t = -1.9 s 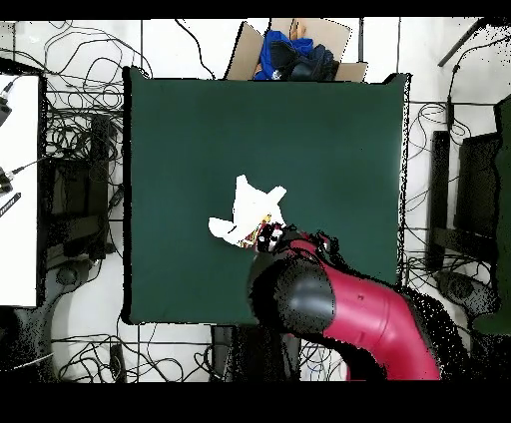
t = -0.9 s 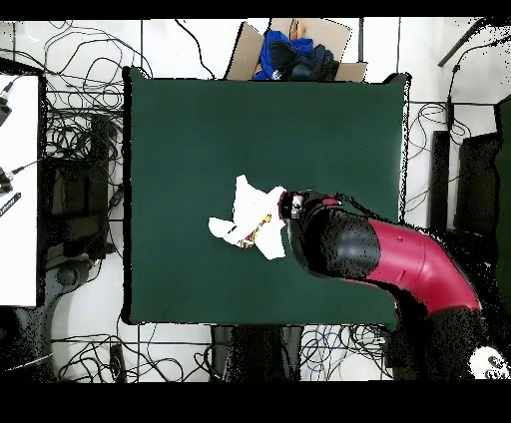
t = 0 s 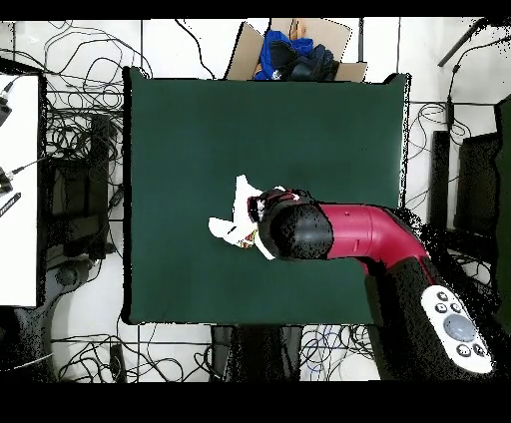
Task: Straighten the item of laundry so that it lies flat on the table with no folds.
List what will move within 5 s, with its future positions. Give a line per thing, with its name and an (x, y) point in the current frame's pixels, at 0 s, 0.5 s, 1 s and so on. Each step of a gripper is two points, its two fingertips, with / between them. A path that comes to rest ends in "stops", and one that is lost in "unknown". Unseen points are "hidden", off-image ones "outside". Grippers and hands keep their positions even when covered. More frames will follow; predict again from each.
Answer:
gripper: (262, 199)/(279, 195) (255, 211)/(270, 206) (257, 223)/(272, 217) (266, 235)/(280, 229) (270, 246)/(283, 239) (271, 248)/(284, 241) (265, 241)/(277, 234) (251, 245)/(262, 237) (235, 252)/(245, 243) (241, 248)/(252, 240) (262, 241)/(274, 234)

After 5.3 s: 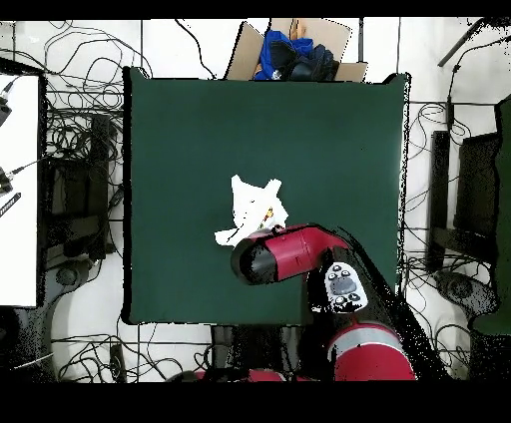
gripper: (266, 239)/(278, 232) (265, 241)/(277, 234) (266, 246)/(278, 240) (285, 253)/(298, 248) (282, 256)/(295, 251) (279, 255)/(292, 250) (274, 247)/(286, 243) (267, 237)/(280, 232) (270, 236)/(276, 233) stops

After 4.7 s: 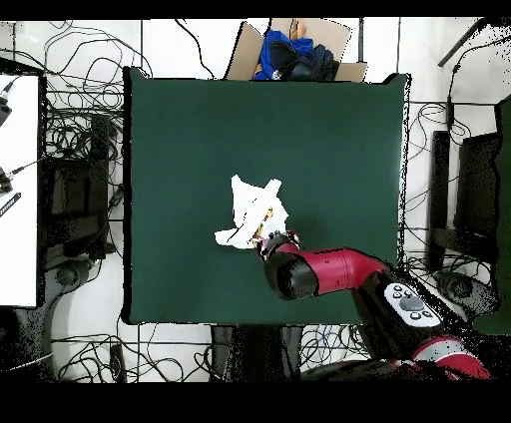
gripper: (272, 235)/(272, 235) (265, 237)/(278, 232) (263, 237)/(276, 232) (270, 238)/(283, 233) (270, 236)/(283, 230) (261, 243)/(274, 238) (252, 258)/(264, 252) (255, 266)/(267, 260) (267, 270)/(279, 264) (275, 258)/(287, 252) (279, 256)/(291, 251)

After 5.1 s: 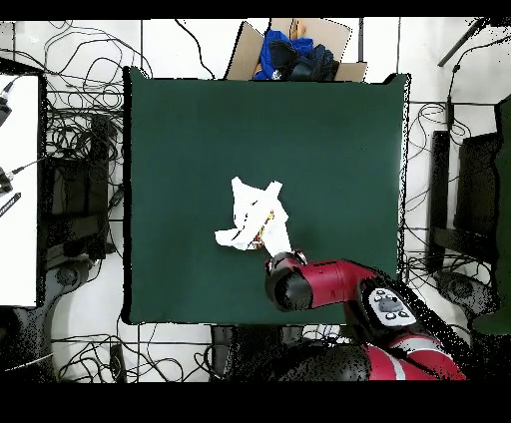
white printed T-shirt: (257, 220) (257, 220) (257, 220) (256, 219) (255, 215) (255, 215) (256, 218) (270, 231) (277, 238) (292, 232) (293, 236)
gripper: (278, 259)/(291, 253) (273, 263)/(285, 258) (273, 262)/(285, 257) (266, 246)/(278, 241) (264, 238)/(275, 234) (269, 236)/(269, 236) (268, 240)/(268, 240) (284, 254)/(284, 254) (289, 254)/(289, 254) (294, 252)/(294, 252) (301, 255)/(301, 255)

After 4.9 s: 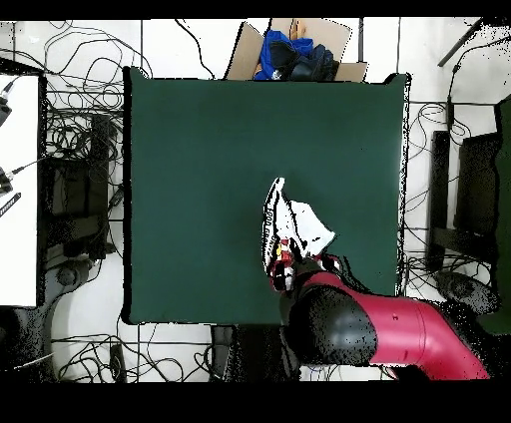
white printed T-shirt: (293, 234) (294, 240) (258, 229) (226, 231) (208, 240) (208, 251) (212, 259) (214, 260) (215, 255) stops
gripper: (299, 253)/(299, 253) (293, 262)/(293, 262) (251, 256)/(251, 256) (211, 259)/(211, 259) (186, 271)/(186, 271) (187, 287)/(187, 287) (194, 295)/(194, 295) (194, 289)/(194, 289) (211, 271)/(211, 271) (230, 263)/(230, 263) (245, 252)/(245, 252)

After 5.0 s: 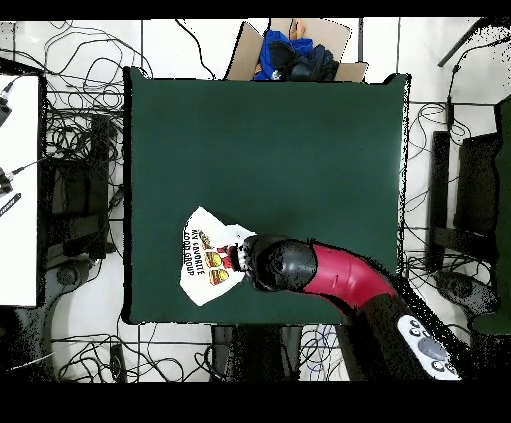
white printed T-shirt: (217, 254) (222, 252) (224, 251) (223, 250) (224, 249) (228, 246) (234, 243) (240, 236) (244, 232) (250, 228) (252, 226)
gripper: (245, 252)/(245, 252) (260, 241)/(260, 241) (263, 231)/(263, 231) (256, 223)/(256, 223) (264, 221)/(264, 221) (278, 218)/(278, 218) (290, 217)/(290, 217) (296, 211)/(296, 211) (299, 207)/(299, 207) (305, 201)/(305, 201) (307, 196)/(320, 192)

